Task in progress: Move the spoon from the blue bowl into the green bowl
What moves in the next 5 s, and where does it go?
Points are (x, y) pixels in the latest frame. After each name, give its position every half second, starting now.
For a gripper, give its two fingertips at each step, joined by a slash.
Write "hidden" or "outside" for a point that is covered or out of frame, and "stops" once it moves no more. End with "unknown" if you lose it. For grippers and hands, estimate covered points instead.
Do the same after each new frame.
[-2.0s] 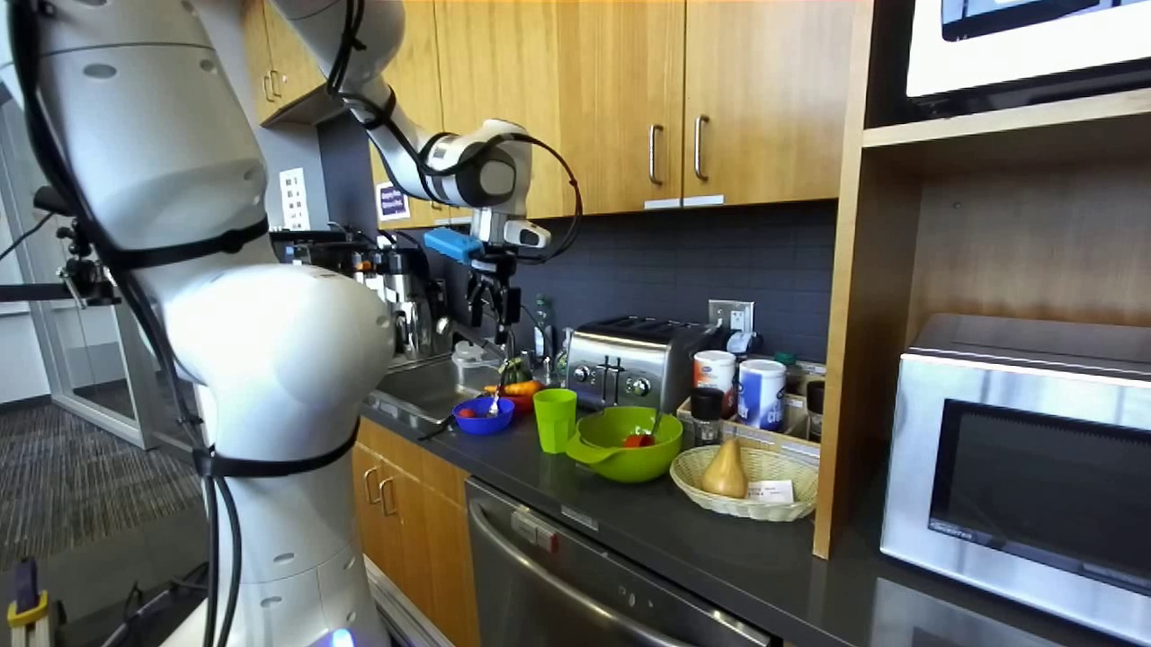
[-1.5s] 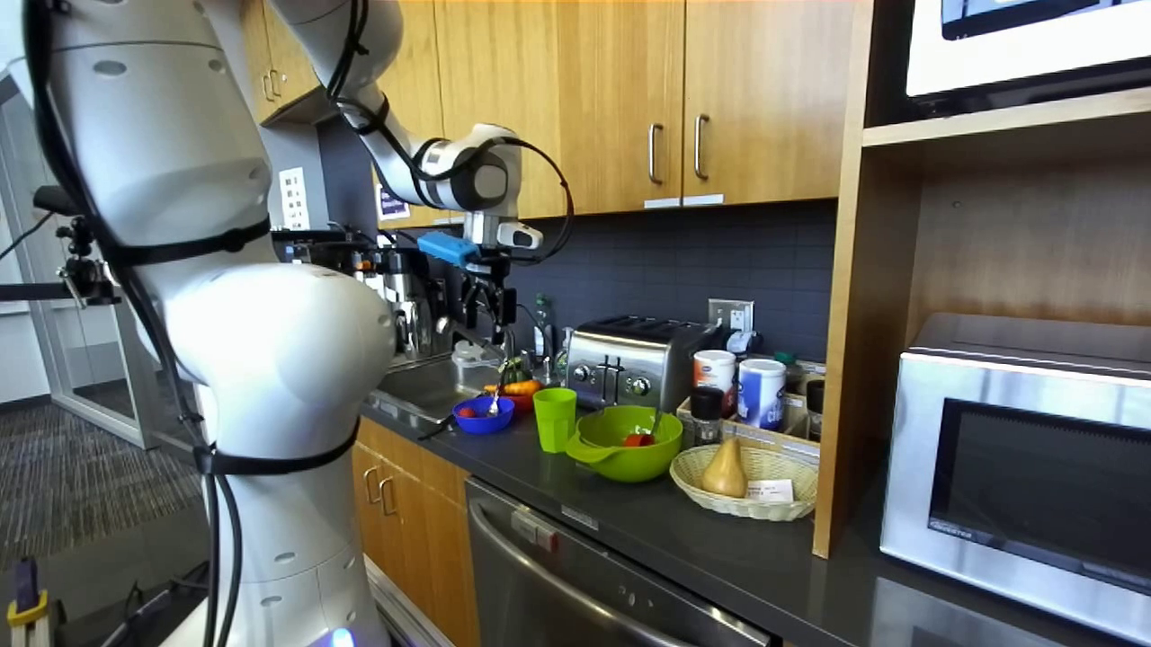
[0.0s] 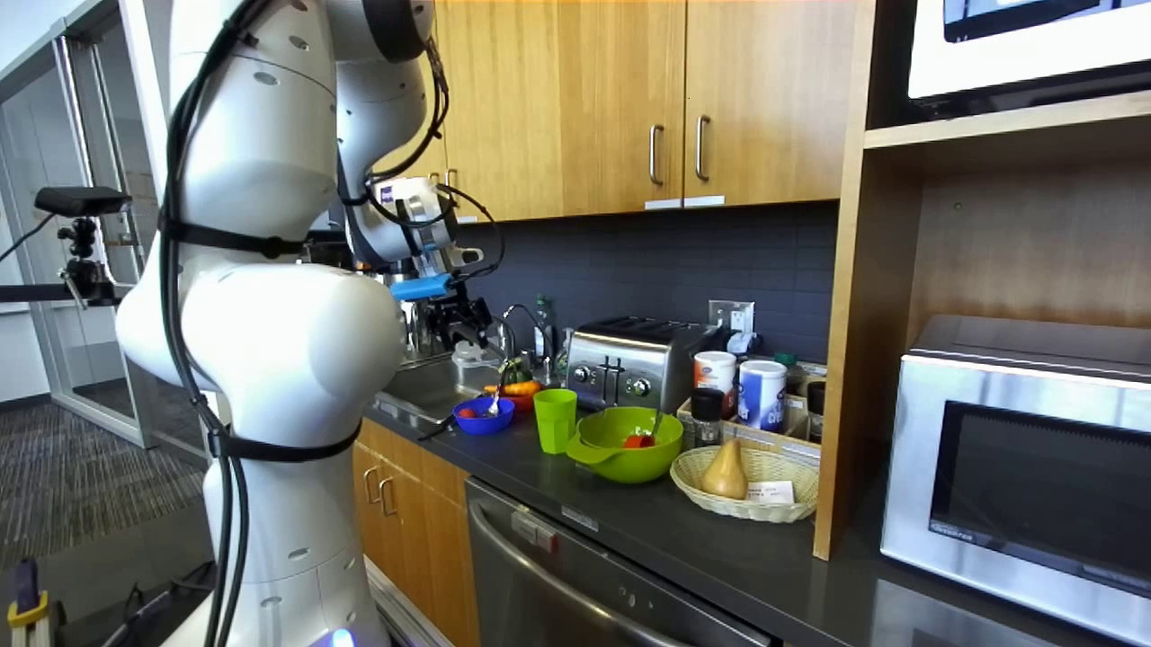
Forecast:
gripper: (484, 347)/(451, 350) (487, 349)/(456, 354) (500, 348)/(472, 354) (502, 357)/(475, 364) (500, 362)/(473, 367) (523, 372)/(497, 377) (532, 377)/(506, 383) (515, 372)/(489, 378) (518, 375)/(491, 381) (523, 377)/(496, 384) (522, 379)/(502, 384)

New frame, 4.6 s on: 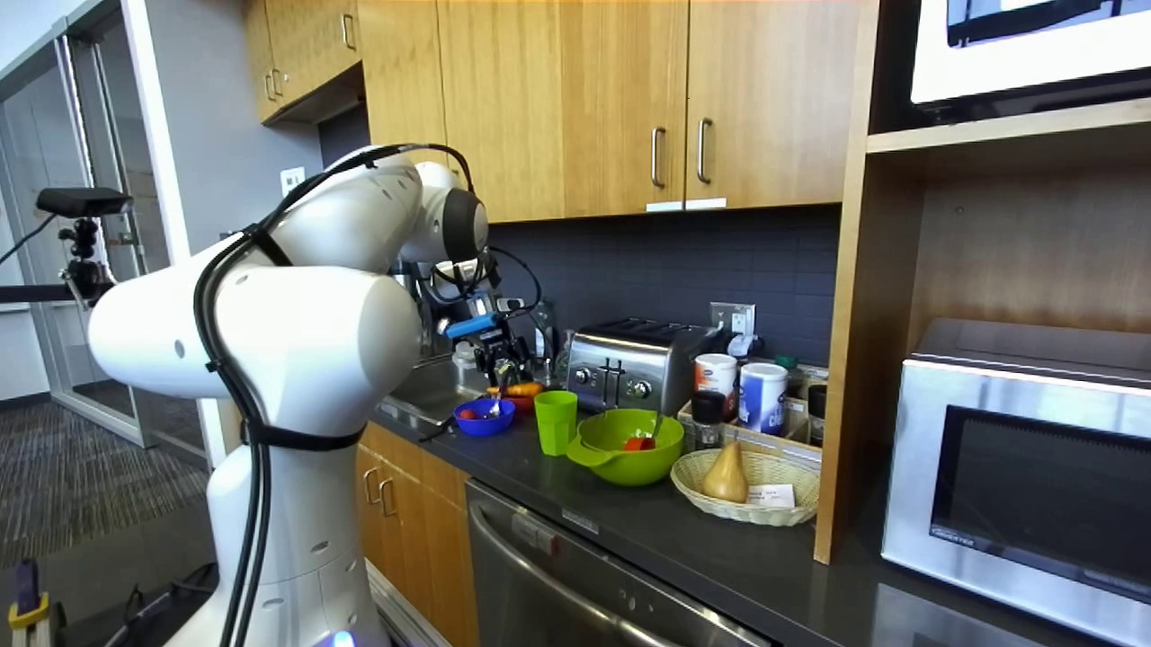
metal spoon: (498, 388) (502, 390) (505, 392) (504, 388) (503, 376) (501, 357) (501, 341) (503, 337) (508, 335) (522, 332) (533, 335)
gripper: (523, 377)/(496, 383) (521, 380)/(505, 384) (517, 381)/(513, 381) (518, 376)/(514, 377) (511, 365)/(507, 366) (506, 342)/(502, 343) (519, 321)/(516, 321) (516, 325)/(513, 325) (523, 318)/(520, 319) (542, 315)/(539, 316) (545, 320)/(542, 321)

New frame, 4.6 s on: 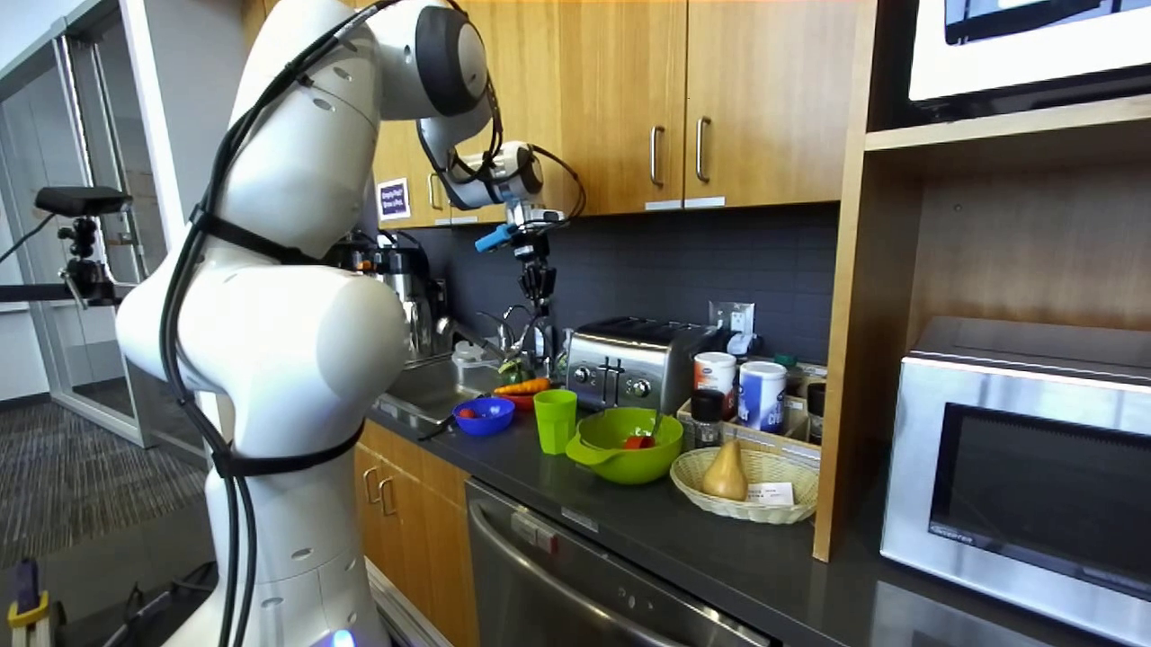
metal spoon: (525, 332) (535, 335) (545, 338) (563, 342) (580, 344) (601, 352) (614, 365) (620, 374) (621, 385) (622, 396) (623, 403)
gripper: (544, 316)/(541, 316) (546, 322)/(544, 322) (563, 323)/(561, 323) (580, 327)/(578, 326) (605, 327)/(602, 326) (622, 337)/(620, 335) (636, 347)/(634, 345) (645, 356)/(643, 354) (644, 367)/(641, 364) (646, 374)/(643, 371) (640, 383)/(637, 381)

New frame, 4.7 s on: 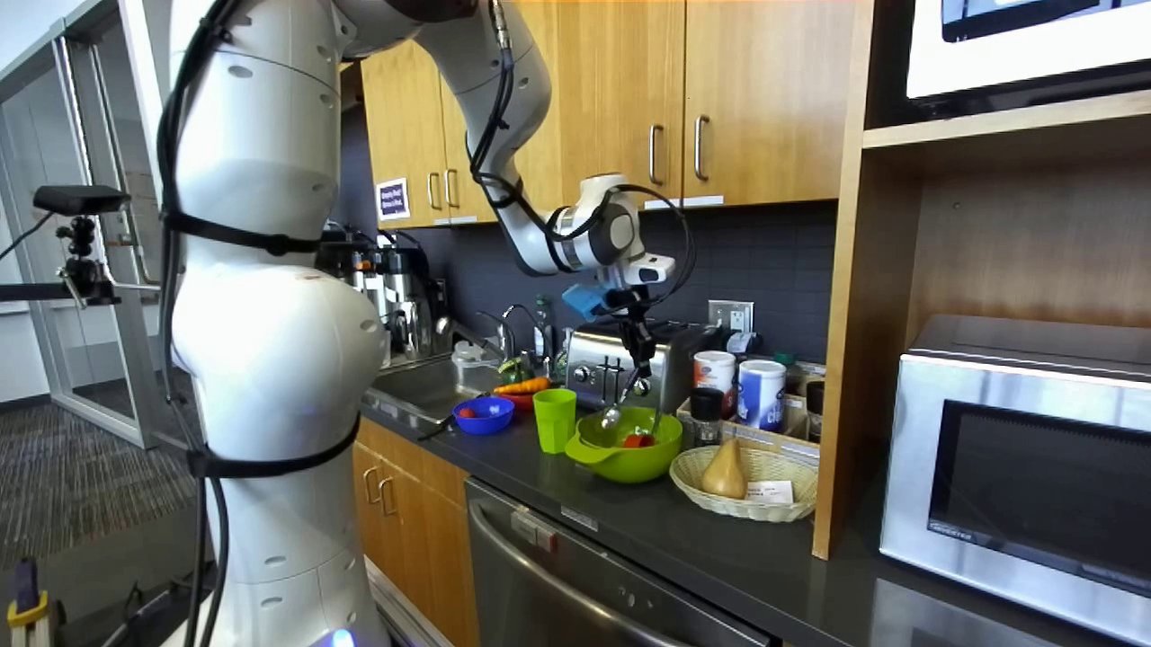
metal spoon: (622, 399) (623, 405) (623, 410) (625, 415) (633, 418) (640, 421) stops
gripper: (645, 377)/(642, 374) (638, 385)/(635, 383) (638, 388)/(635, 386) (644, 394)/(641, 392) (653, 403)/(650, 402) (654, 405)/(651, 404) (654, 408)/(650, 406) (656, 408)/(643, 401) (632, 392)/(616, 385) (577, 369)/(564, 367) (526, 362)/(514, 358)

